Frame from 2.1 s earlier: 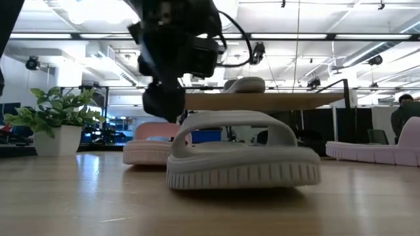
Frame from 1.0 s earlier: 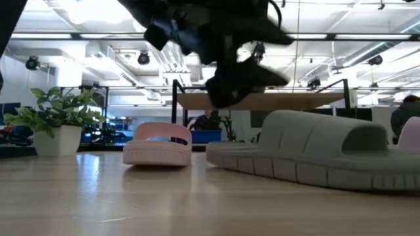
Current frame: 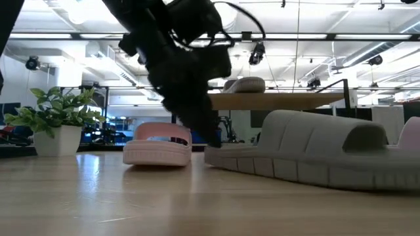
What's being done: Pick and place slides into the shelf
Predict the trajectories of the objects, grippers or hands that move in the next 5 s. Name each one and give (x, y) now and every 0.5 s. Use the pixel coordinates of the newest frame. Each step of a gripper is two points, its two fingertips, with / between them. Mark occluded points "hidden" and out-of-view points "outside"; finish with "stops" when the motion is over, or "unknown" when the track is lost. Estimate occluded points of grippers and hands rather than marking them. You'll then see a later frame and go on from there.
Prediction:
grey slide sandal: (315, 152) (299, 148) (293, 147) stops
pink slide sandal: (157, 145) (145, 148) (139, 149) (134, 149) (130, 149) stops
robot's left gripper: (219, 144)/(218, 141) (194, 139)/(191, 125) (242, 86)/(239, 73) (221, 135)/(220, 128) (219, 110)/(212, 94) (164, 99)/(160, 97) (112, 89)/(109, 85) (66, 91)/(60, 85) (62, 89)/(55, 83) (62, 93)/(53, 88) (62, 94)/(53, 90)
robot's right gripper: (411, 2)/(411, 2) (411, 2)/(411, 2) (414, 2)/(414, 2) (415, 4)/(415, 4) outside (403, 34)/(404, 34) (327, 61)/(352, 70) (324, 100)/(356, 95) (292, 126)/(323, 120) (298, 98)/(326, 94) (326, 106)/(348, 99)

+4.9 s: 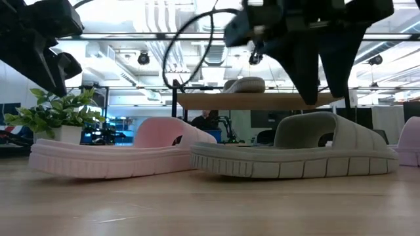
grey slide sandal: (294, 147) (294, 147) (297, 147) (300, 146) (304, 135) (270, 81) (235, 27) (259, 12) (292, 42) (292, 63) (287, 74)
robot's left gripper: (61, 94)/(53, 90) (64, 94)/(56, 90) (65, 94)/(57, 90) (65, 94)/(57, 90) (65, 94)/(57, 90) (65, 94)/(57, 90) (67, 94)/(59, 90) (74, 94)/(68, 91) (93, 90)/(93, 87) (103, 90)/(105, 87) (103, 92)/(104, 89)
robot's right gripper: (318, 105)/(341, 99) (317, 108)/(340, 102) (317, 122)/(338, 115) (326, 136)/(343, 126) (334, 131)/(336, 128) (292, 82)/(293, 82) outside (265, 1)/(265, 1) (299, 44)/(299, 43) (286, 59)/(286, 59) (281, 75)/(281, 75)

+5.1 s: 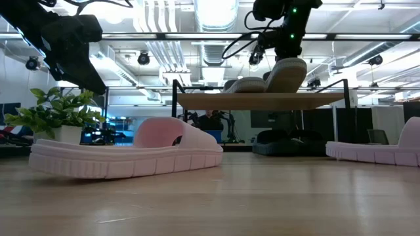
grey slide sandal: (285, 76) (285, 83) stops
pink slide sandal: (128, 149) (128, 149) (128, 149) (128, 149) (128, 149) (140, 149) (188, 149) (191, 149) (194, 149) (206, 149) (224, 147)
robot's left gripper: (103, 92)/(104, 89) (103, 92)/(104, 89) (103, 92)/(104, 89) (102, 93)/(102, 90) (102, 114)/(100, 110) (123, 161)/(123, 161) (191, 148)/(191, 148) (157, 161)/(157, 161) (148, 167)/(148, 167) (167, 158)/(167, 158) (191, 144)/(191, 144)
robot's right gripper: (281, 76)/(281, 76) (280, 82)/(281, 81) (285, 77)/(288, 73) (287, 55)/(291, 56) (304, 31)/(306, 37) (325, 31)/(326, 33) (327, 46)/(327, 47) (333, 93)/(334, 96) (288, 152)/(290, 153) (249, 138)/(251, 138) (332, 97)/(334, 98)

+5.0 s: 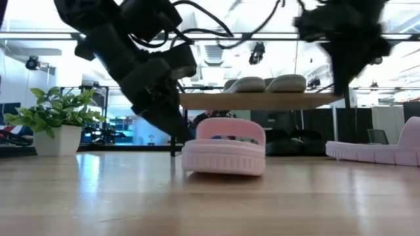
pink slide sandal: (396, 144) (396, 144) (396, 144) (399, 145) (407, 146) (413, 147) (413, 147) (411, 147) (412, 147) (410, 140) (372, 108)
robot's left gripper: (191, 144)/(191, 144) (183, 151)/(183, 151) (177, 152)/(177, 152) (173, 154)/(173, 154) (173, 154)/(173, 154) (172, 155)/(172, 155) (151, 167)/(151, 167) (153, 166)/(153, 166) stops
robot's right gripper: (332, 97)/(334, 98) (405, 99)/(404, 99) outside/(417, 109) outside/(415, 123) outside outside outside outside outside outside outside

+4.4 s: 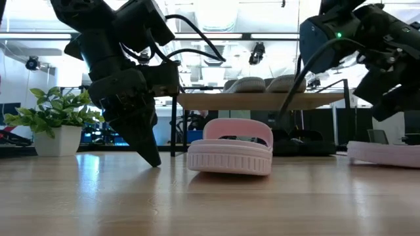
pink slide sandal: (417, 147) (380, 114) (342, 81) (261, 49) (193, 64) (125, 79) (126, 100) (127, 121) (135, 141) (136, 145) (136, 145)
robot's left gripper: (155, 166)/(155, 166) (156, 166)/(156, 166) (154, 166)/(154, 166) (143, 132)/(143, 132) (102, 79)/(102, 78) (68, 79)/(67, 78) (69, 108)/(69, 108) (69, 110)/(68, 110) (68, 111)/(68, 110) (59, 124)/(59, 124) (49, 147)/(50, 147)
robot's right gripper: outside outside outside (249, 25)/(250, 26) (165, 43)/(165, 45) (115, 43)/(116, 45) (93, 50)/(100, 61) (116, 57)/(137, 81) (194, 51)/(200, 66) (188, 94)/(191, 95) (189, 128)/(189, 128)

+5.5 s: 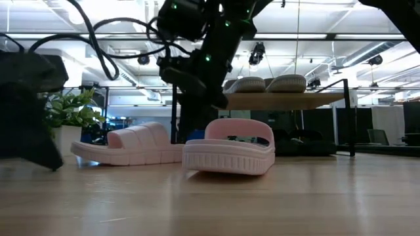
pink slide sandal: (230, 147) (240, 149) (241, 150) (297, 158) (335, 163) stops
pink slide sandal: (136, 145) (150, 128) (136, 116) (150, 126) (161, 137) (161, 137) (113, 152) (93, 157) (101, 157) (103, 158) (96, 159)
robot's left gripper: (57, 166)/(57, 166) (86, 158)/(87, 157) (80, 154)/(81, 154) (74, 128)/(74, 128) (72, 126)/(73, 126) (72, 152)/(72, 152) (85, 162)/(85, 162) (99, 153)/(99, 153) (61, 151)/(61, 151) (83, 168)/(83, 168) (100, 159)/(100, 159)
robot's right gripper: (181, 136)/(182, 136) (188, 153)/(188, 153) (130, 76)/(130, 76) (135, 108)/(135, 108) (164, 92)/(164, 92) (206, 143)/(206, 143) (175, 130)/(176, 130) (174, 130)/(174, 130) (195, 133)/(195, 134) (206, 133)/(207, 133) (209, 120)/(209, 120)

